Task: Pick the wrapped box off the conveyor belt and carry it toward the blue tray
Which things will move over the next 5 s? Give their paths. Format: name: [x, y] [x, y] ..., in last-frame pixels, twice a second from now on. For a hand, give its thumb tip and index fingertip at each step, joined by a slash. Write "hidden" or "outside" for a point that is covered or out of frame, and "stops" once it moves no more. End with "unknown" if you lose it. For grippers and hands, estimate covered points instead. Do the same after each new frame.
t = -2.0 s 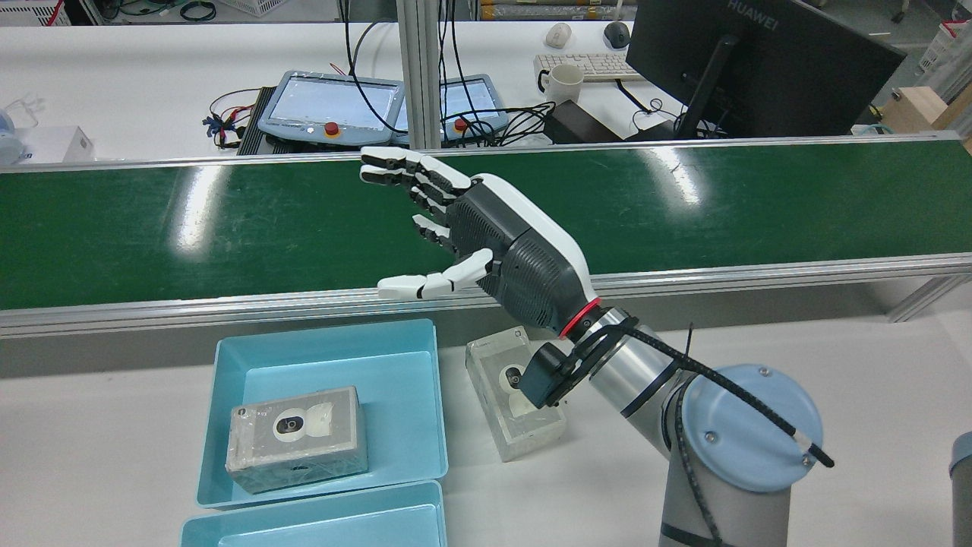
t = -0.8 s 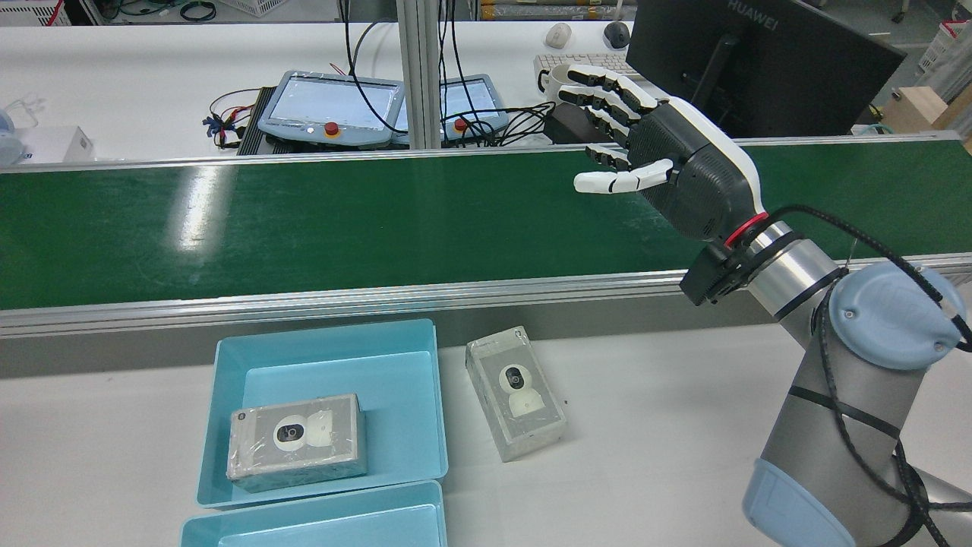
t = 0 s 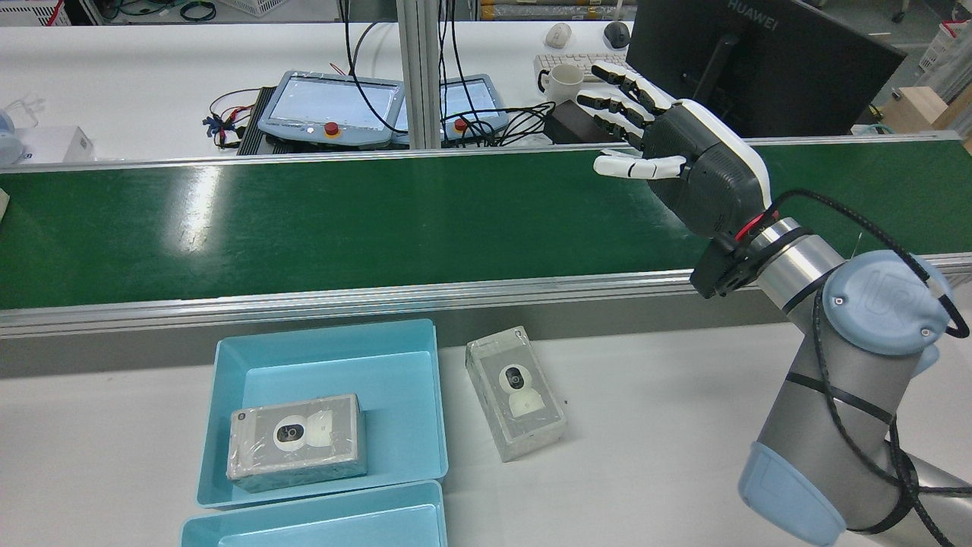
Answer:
plastic-wrapped white box: [2, 201] [6, 192] [11, 183] [25, 177] [45, 174] [69, 173] [93, 172] [121, 171] [152, 170] [182, 168] [212, 167]
five-fingered robot hand: [594, 166]/[591, 67] [590, 169]/[586, 75] [586, 172]/[581, 83] [596, 191]/[580, 85] [599, 170]/[580, 85] [595, 171]/[580, 86] [592, 173]/[576, 90] [587, 177]/[573, 93] [586, 177]/[572, 94] [577, 172]/[569, 87] [552, 152]/[551, 65]

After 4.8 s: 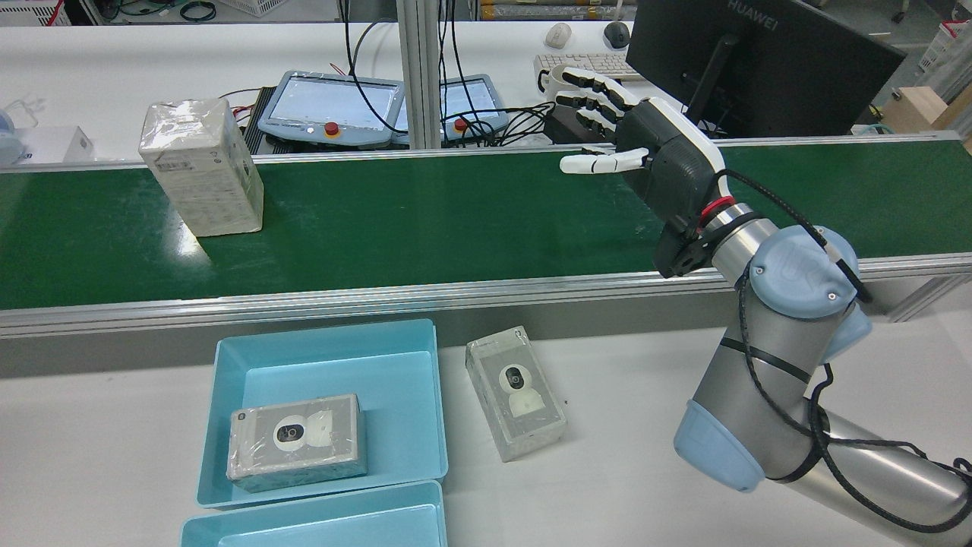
plastic-wrapped white box: [202, 167] [234, 166] [261, 164] [289, 163] [319, 162] [348, 160] [378, 158] [407, 158] [436, 157] [463, 156] [490, 155]
five-fingered robot hand: [560, 164]/[562, 73] [535, 128]/[529, 50] [532, 141]/[528, 66] [530, 155]/[527, 81] [545, 152]/[544, 80] [555, 147]/[553, 77] [547, 149]/[545, 79] [534, 150]/[538, 76] [528, 152]/[533, 77] [524, 155]/[530, 82] [520, 159]/[528, 89]

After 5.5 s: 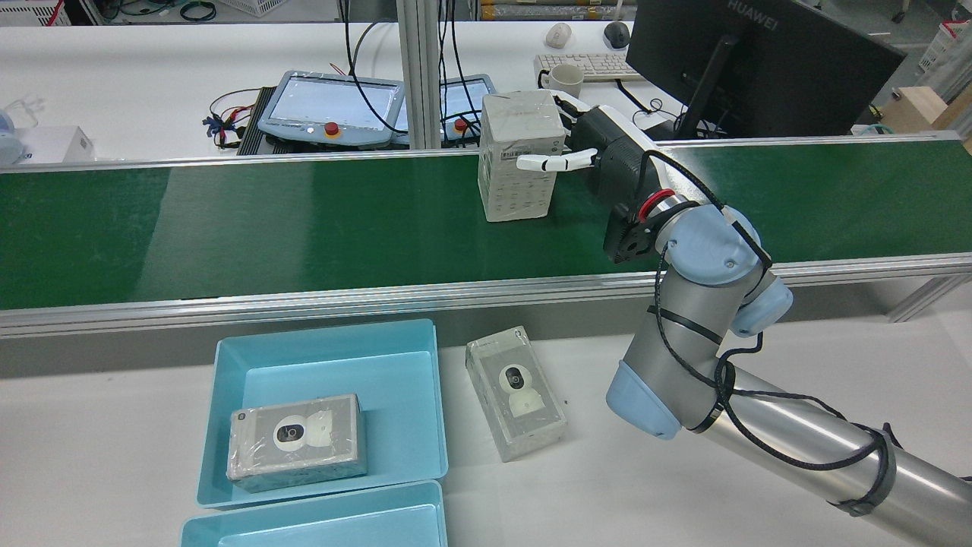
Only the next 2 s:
plastic-wrapped white box: [519, 153] [509, 157] [498, 160] [420, 196] [356, 256]
five-fingered robot hand: [516, 163]/[525, 96] [510, 146]/[508, 93] [504, 129]/[491, 91] [429, 166]/[412, 116] [347, 285]/[335, 173]

